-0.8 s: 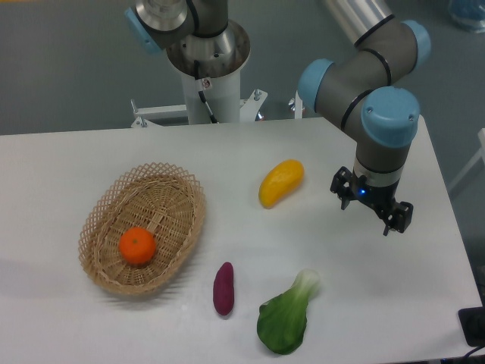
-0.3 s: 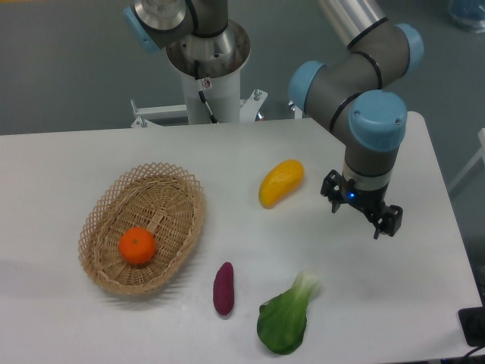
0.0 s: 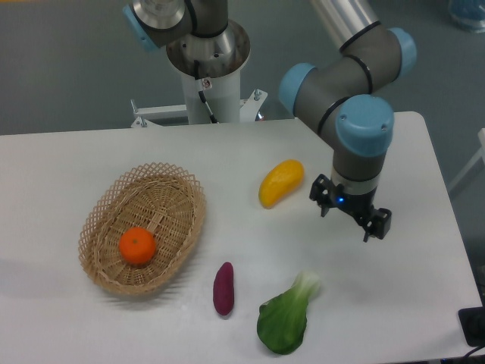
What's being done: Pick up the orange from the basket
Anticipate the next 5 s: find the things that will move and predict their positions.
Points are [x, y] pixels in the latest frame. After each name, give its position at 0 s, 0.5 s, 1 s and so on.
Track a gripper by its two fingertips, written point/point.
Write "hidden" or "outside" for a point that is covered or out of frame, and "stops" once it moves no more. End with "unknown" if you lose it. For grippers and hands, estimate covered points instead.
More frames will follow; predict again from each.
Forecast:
orange: [137, 246] [137, 246] [137, 246] [137, 246] [137, 246] [135, 246] [132, 246] [154, 248] [186, 248] [240, 235] [280, 222]
gripper: [369, 237]/[329, 214] [313, 245]/[273, 224] [246, 250]/[203, 237] [176, 255]/[137, 236] [154, 249]/[119, 228] [151, 252]/[117, 232] [140, 252]/[126, 245] [148, 251]/[135, 245] [193, 255]/[179, 250] [248, 243]/[233, 237] [301, 224]/[287, 217]

